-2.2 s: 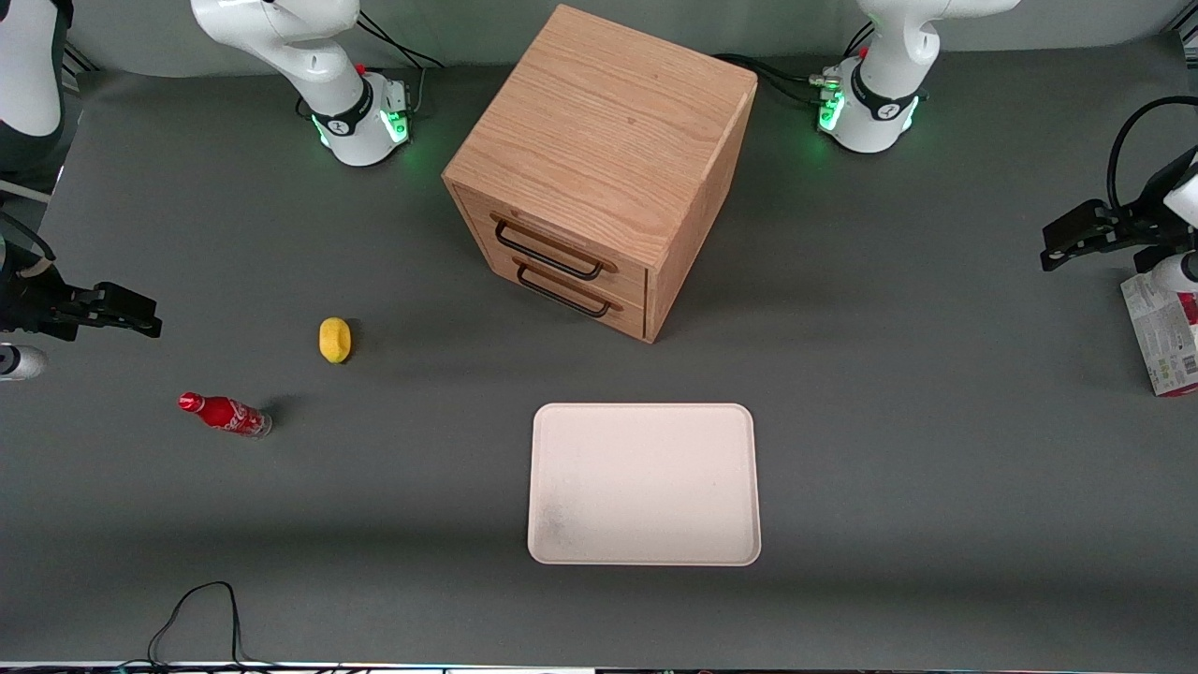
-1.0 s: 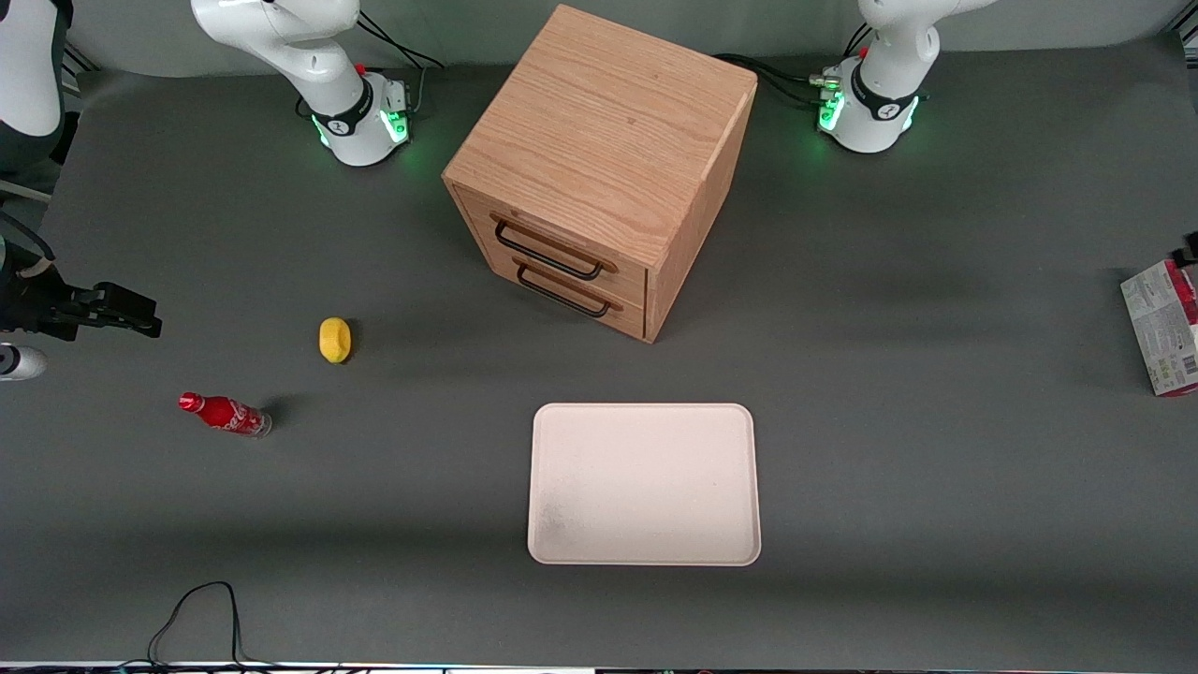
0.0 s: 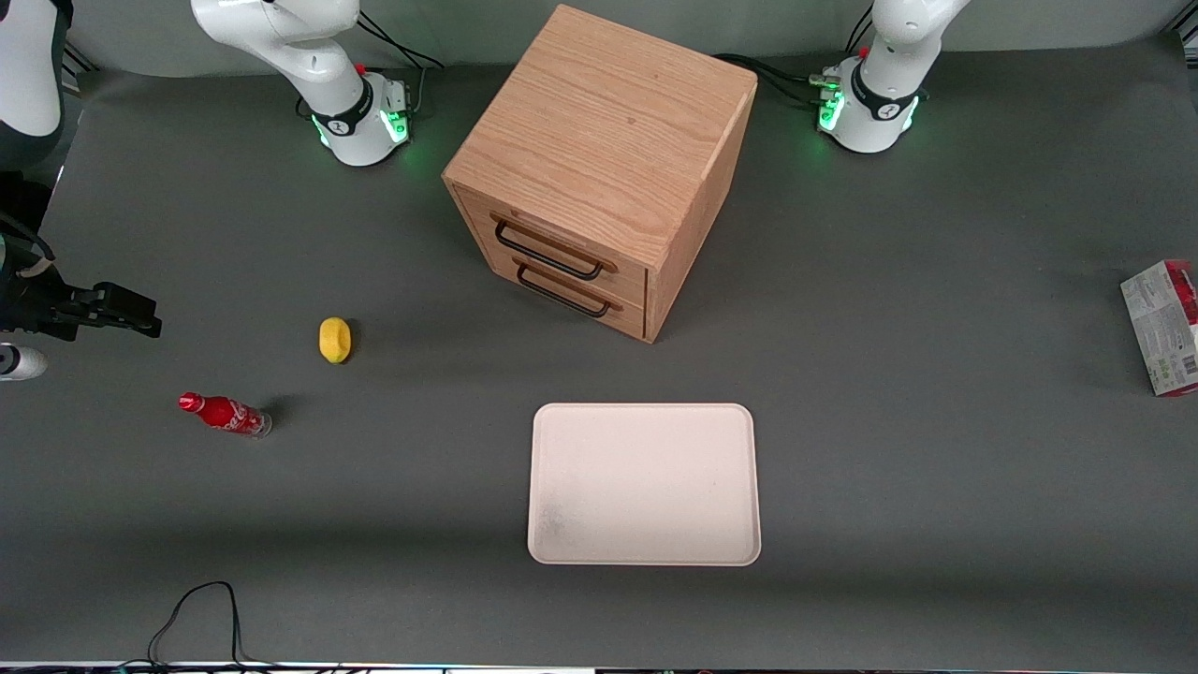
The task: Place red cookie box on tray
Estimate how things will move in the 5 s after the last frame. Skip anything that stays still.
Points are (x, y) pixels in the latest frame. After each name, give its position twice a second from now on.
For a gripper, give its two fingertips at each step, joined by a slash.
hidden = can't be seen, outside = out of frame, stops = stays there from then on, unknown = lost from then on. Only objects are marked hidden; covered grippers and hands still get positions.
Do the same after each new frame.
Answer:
red cookie box: (1166, 328) (1166, 328) (1166, 328) (1166, 328) (1172, 325) (1179, 320) hidden hidden hidden (918, 332) (771, 397)
right gripper: outside outside (1159, 324)/(1194, 316) (1164, 325)/(1190, 319) outside outside outside outside outside (900, 327)/(924, 322) (747, 392)/(773, 390)

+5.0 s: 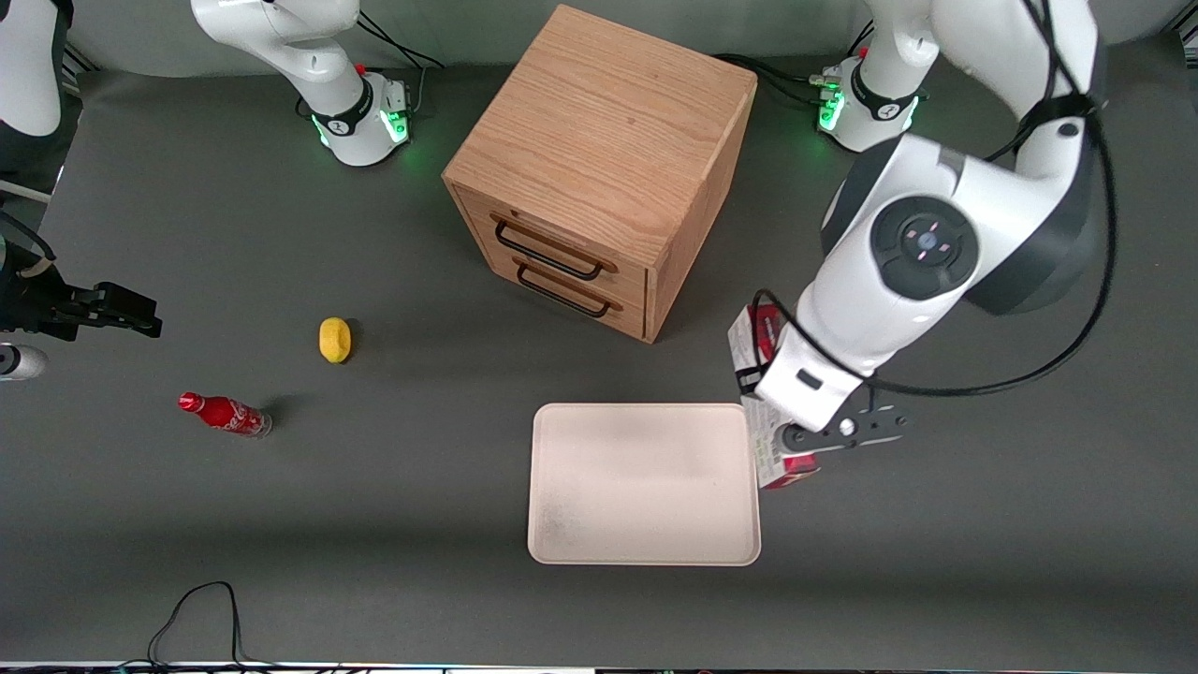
red cookie box: (773, 395) (749, 429) (736, 457) (736, 462) stops
right gripper: (749, 389)/(775, 388) (729, 426)/(754, 426) (717, 459)/(743, 459) (715, 462)/(747, 462) (712, 465)/(751, 465) (735, 426)/(764, 421) (775, 358)/(784, 346) (814, 290)/(804, 271) (915, 287)/(906, 265) (1014, 304)/(1011, 281) (1037, 296)/(1036, 269)

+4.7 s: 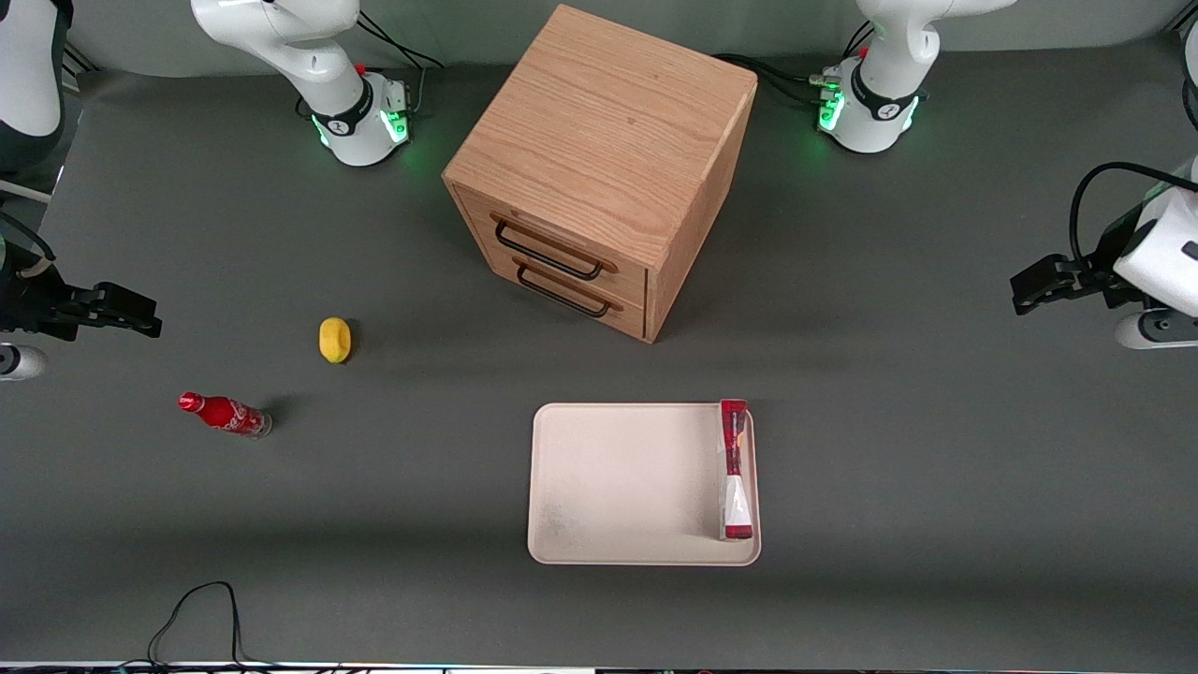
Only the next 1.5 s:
right gripper: (1016, 309)/(1015, 285) (1048, 288)/(1048, 260) (1043, 260)/(1044, 234) (1033, 253)/(1037, 227)

